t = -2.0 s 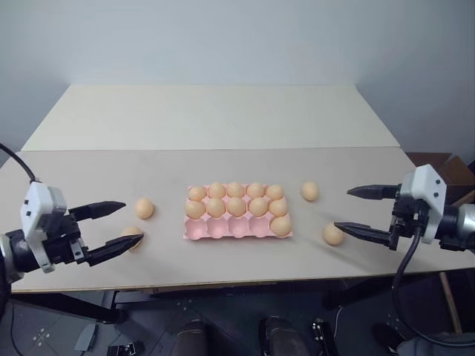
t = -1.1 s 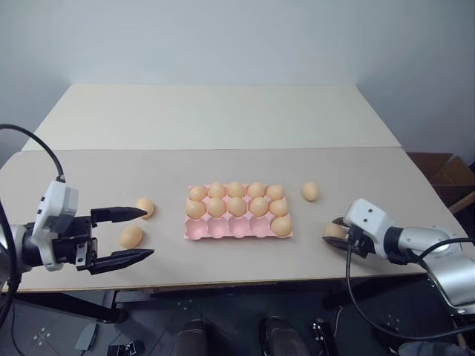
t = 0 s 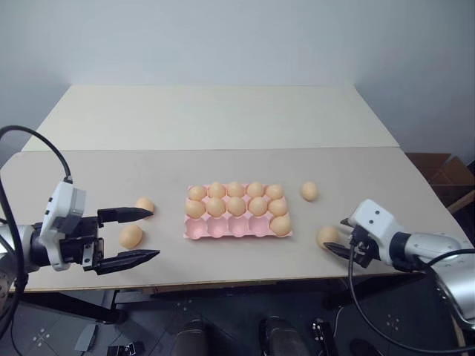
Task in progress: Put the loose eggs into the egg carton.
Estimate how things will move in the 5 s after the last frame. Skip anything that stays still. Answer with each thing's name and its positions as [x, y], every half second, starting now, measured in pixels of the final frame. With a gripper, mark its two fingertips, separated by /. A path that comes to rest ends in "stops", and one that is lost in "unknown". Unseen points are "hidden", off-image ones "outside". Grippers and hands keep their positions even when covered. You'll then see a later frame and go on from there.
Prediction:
light brown egg: [328, 237] [308, 225] [298, 224] [302, 219] [306, 214] [293, 205] [265, 219] [260, 222] stops
light brown egg: [310, 191] [310, 191] [310, 191] [308, 191] [307, 191] [305, 190] [308, 191] [309, 191] [310, 190] [312, 188] [286, 192]
left gripper: [154, 214]/[160, 251] [154, 213]/[161, 251] [154, 213]/[161, 251] [153, 212]/[161, 250] [153, 211]/[160, 249] [153, 208]/[160, 246] [151, 202]/[160, 240] [144, 192]/[154, 229] [141, 188]/[151, 225] stops
right gripper: [340, 222]/[323, 243] [327, 227]/[321, 233] [324, 217]/[308, 239] [315, 210]/[300, 230] [305, 202]/[292, 222] [285, 190]/[275, 211] [265, 193]/[249, 218] [327, 201]/[306, 224] [336, 198]/[319, 219] [315, 183]/[305, 199] [284, 182]/[271, 196]

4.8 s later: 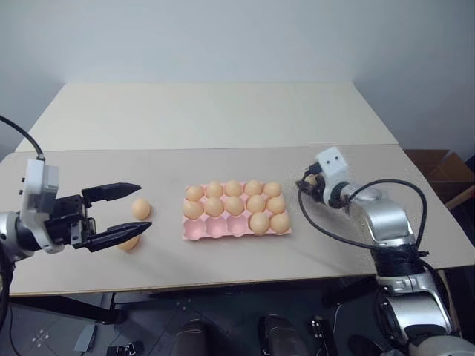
light brown egg: [312, 182] [246, 208] [240, 217] [237, 224] stops
light brown egg: [128, 238] [128, 238] [128, 238] [128, 238] [131, 237] [142, 224] [203, 218] [218, 225] stops
left gripper: [141, 187]/[152, 222] [141, 187]/[152, 223] [113, 205]/[129, 236] [86, 227]/[111, 246] [119, 235]/[147, 238] [134, 220]/[156, 228] [200, 210]/[214, 226] [203, 191]/[218, 219] [120, 201]/[140, 228] [131, 201]/[151, 218] [142, 200]/[163, 208]
right gripper: [306, 171]/[296, 183] [251, 197]/[232, 216] [285, 197]/[270, 223] [315, 199]/[303, 231] [313, 194]/[304, 228] [311, 198]/[303, 235] [301, 208]/[301, 251] [301, 202]/[296, 243] [298, 202]/[297, 244] [296, 197]/[293, 237] [295, 192]/[289, 231]

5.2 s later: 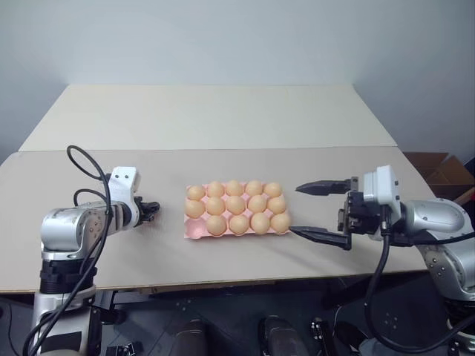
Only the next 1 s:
left gripper: [142, 200]/[160, 206] [170, 201]/[186, 214] [198, 203]/[212, 222]

